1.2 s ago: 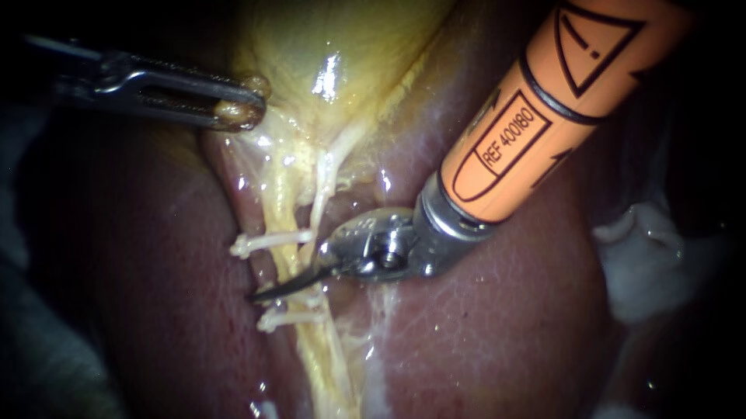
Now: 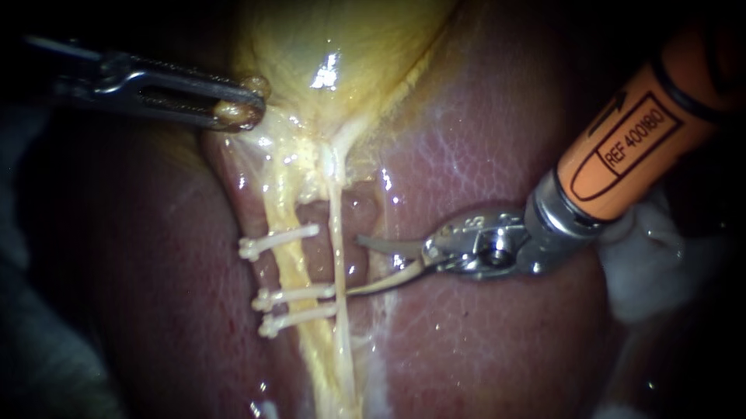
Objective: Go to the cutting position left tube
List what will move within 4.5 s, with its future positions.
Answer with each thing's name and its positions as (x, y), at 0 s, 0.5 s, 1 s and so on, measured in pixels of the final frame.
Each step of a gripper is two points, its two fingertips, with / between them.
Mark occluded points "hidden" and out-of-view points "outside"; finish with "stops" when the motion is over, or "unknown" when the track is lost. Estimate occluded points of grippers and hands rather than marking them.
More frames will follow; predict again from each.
right gripper: (356, 239)/(347, 292) (349, 239)/(347, 288) (343, 240)/(347, 284) (335, 243)/(343, 282) (321, 252)/(327, 291) (294, 262)/(300, 301) (259, 273)/(267, 312) (224, 283)/(233, 324) (215, 284)/(235, 329) (211, 277)/(234, 325)

